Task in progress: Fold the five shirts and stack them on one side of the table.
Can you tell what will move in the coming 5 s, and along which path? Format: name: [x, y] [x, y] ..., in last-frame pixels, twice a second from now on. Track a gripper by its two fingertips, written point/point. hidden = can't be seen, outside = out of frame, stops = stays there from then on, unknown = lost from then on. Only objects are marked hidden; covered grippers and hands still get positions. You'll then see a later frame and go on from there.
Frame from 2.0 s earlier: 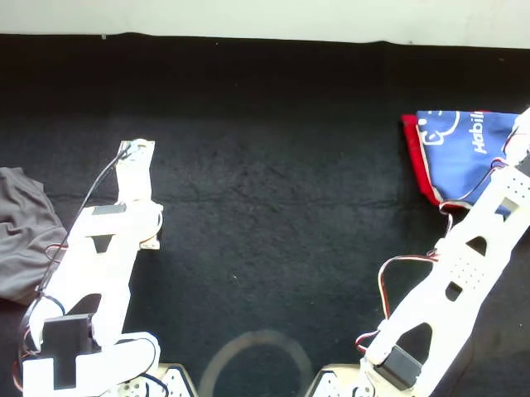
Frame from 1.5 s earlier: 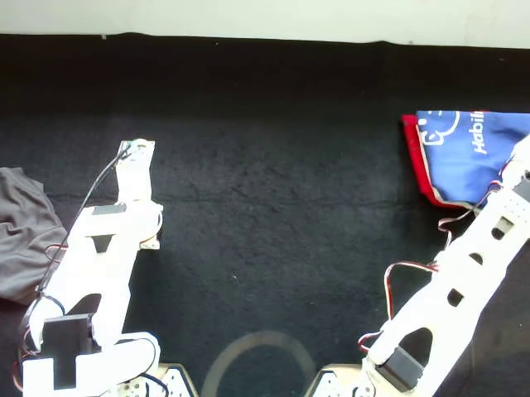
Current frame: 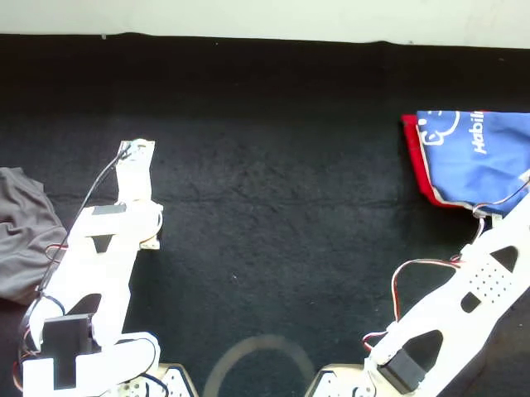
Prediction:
left gripper: [147, 235]/[141, 235] [147, 235]/[141, 235] [147, 235]/[141, 235] [147, 235]/[141, 235] [147, 235]/[141, 235] [147, 235]/[141, 235] [147, 235]/[141, 235] [147, 235]/[141, 235] [106, 241]/[88, 247] [66, 257]/[35, 270] [69, 250]/[47, 257]
right gripper: outside outside [514, 165]/[523, 170] [491, 129]/[505, 135] [456, 126]/[473, 133] [421, 123]/[440, 130] [362, 170]/[377, 175] [343, 213]/[356, 216] [338, 234]/[351, 236] stops

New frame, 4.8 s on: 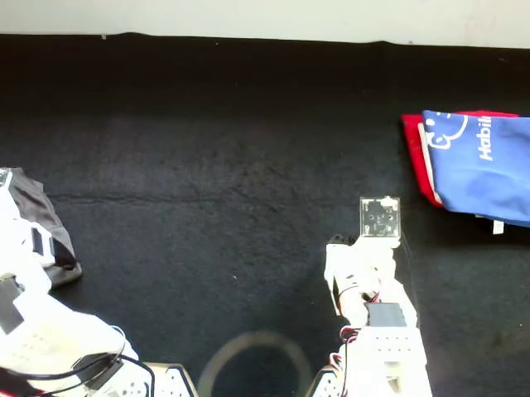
gray T-shirt with white print: [26, 233] [25, 232] [80, 233] [135, 234] [153, 234] [152, 233] [150, 230] [154, 224] [157, 219] [157, 212] [157, 205]
left gripper: [75, 265]/[43, 275] [60, 227]/[54, 231] [150, 191]/[132, 190] [239, 154]/[210, 150] [208, 218]/[173, 210] [140, 281]/[111, 274] [112, 257]/[94, 255] [116, 254]/[91, 252] [121, 250]/[88, 249] [106, 210]/[93, 210] [106, 180]/[98, 182]
right gripper: [337, 235]/[350, 237] [337, 237]/[350, 239] [337, 238]/[350, 240] [337, 240]/[350, 240] [337, 240]/[350, 241] [337, 236]/[351, 237] [337, 228]/[351, 229] [338, 224]/[352, 226] [339, 221]/[352, 222] stops

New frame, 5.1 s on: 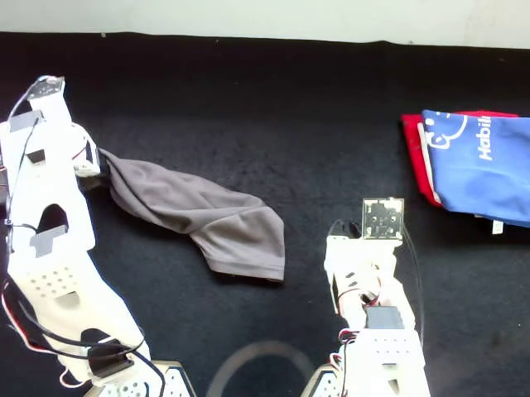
gray T-shirt with white print: [157, 204] [156, 203] [148, 209] [140, 218] [138, 219] [138, 219] [135, 221] [131, 223] [131, 223] [134, 217] [139, 214]
left gripper: [107, 175]/[99, 178] [88, 172]/[82, 175] [67, 202]/[61, 205] [63, 243]/[56, 245] [62, 251]/[54, 252] [61, 251]/[54, 252] [80, 254]/[56, 254] [103, 257]/[60, 256] [111, 256]/[79, 252] [110, 218]/[93, 217] [124, 242]/[100, 238]
right gripper: [339, 220]/[352, 222] [338, 221]/[351, 223] [302, 238]/[318, 233] [273, 256]/[292, 245] [251, 266]/[274, 252] [251, 267]/[264, 259] [280, 250]/[288, 246] [314, 230]/[320, 227] [315, 230]/[321, 227] [333, 237]/[340, 235] [333, 228]/[340, 226]

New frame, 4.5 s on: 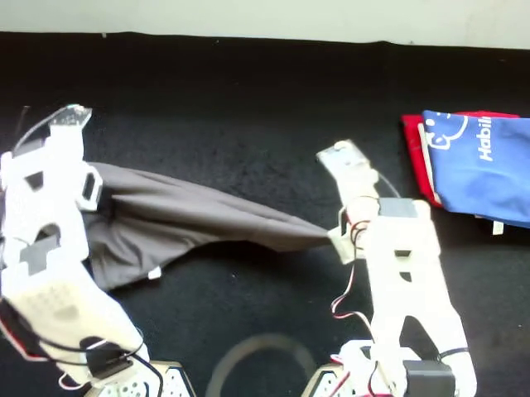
gray T-shirt with white print: [134, 217] [139, 214] [143, 211] [147, 208] [146, 209] [163, 191] [185, 168] [207, 145] [244, 142] [271, 170] [274, 199]
left gripper: [110, 218]/[93, 217] [124, 242]/[100, 238] [139, 267]/[107, 260] [153, 291]/[114, 281] [130, 282]/[117, 279] [114, 235]/[105, 234] [99, 178]/[90, 178] [83, 121]/[75, 122] [64, 99]/[56, 101] [42, 122]/[32, 123] [36, 145]/[25, 147]
right gripper: [333, 237]/[340, 235] [333, 228]/[340, 226] [333, 219]/[340, 216] [334, 209]/[340, 207] [334, 209]/[340, 207] [356, 167]/[364, 165] [384, 114]/[394, 113] [413, 61]/[424, 61] [452, 25]/[471, 23] [492, 44]/[512, 41] [487, 64]/[504, 61]

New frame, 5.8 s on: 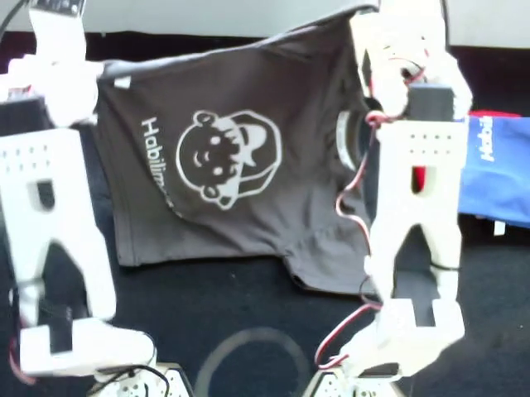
gray T-shirt with white print: [248, 159] [255, 180] [255, 191] [255, 198] [254, 204] [253, 209] [249, 211] [244, 213] [244, 213] [244, 208] [244, 207]
left gripper: [101, 79]/[93, 80] [129, 108]/[122, 108] [137, 143]/[129, 144] [130, 191]/[123, 190] [132, 235]/[125, 233] [131, 240]/[124, 238] [128, 231]/[111, 229] [120, 196]/[89, 193] [137, 185]/[118, 183] [119, 174]/[110, 174] [123, 165]/[110, 165]
right gripper: [364, 12]/[373, 11] [336, 69]/[344, 68] [330, 110]/[338, 108] [334, 149]/[342, 147] [351, 204]/[359, 203] [353, 255]/[361, 253] [353, 266]/[366, 265] [348, 231]/[370, 229] [316, 186]/[337, 181] [334, 162]/[345, 160] [321, 152]/[333, 150]

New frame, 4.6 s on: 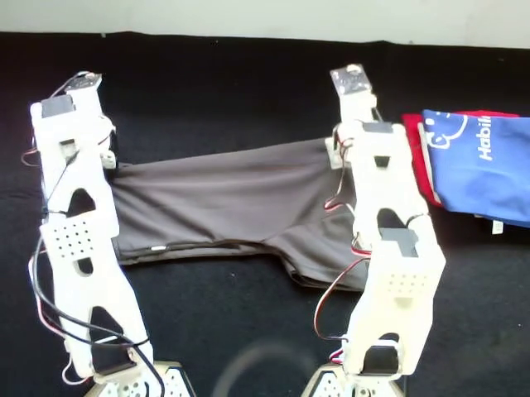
left gripper: [114, 172]/[107, 172] [125, 163]/[111, 163] [122, 164]/[113, 164] [113, 142]/[99, 142] [119, 172]/[102, 171] [134, 235]/[115, 234] [130, 246]/[109, 245] [126, 245]/[108, 244] [137, 266]/[125, 264] [135, 264]/[125, 263] [132, 263]/[125, 262]
right gripper: [339, 157]/[347, 156] [316, 151]/[330, 148] [330, 150]/[339, 148] [342, 132]/[353, 131] [343, 145]/[358, 144] [339, 178]/[358, 177] [334, 216]/[355, 215] [330, 250]/[351, 247] [324, 265]/[343, 261] [310, 274]/[330, 267] [297, 282]/[316, 273]

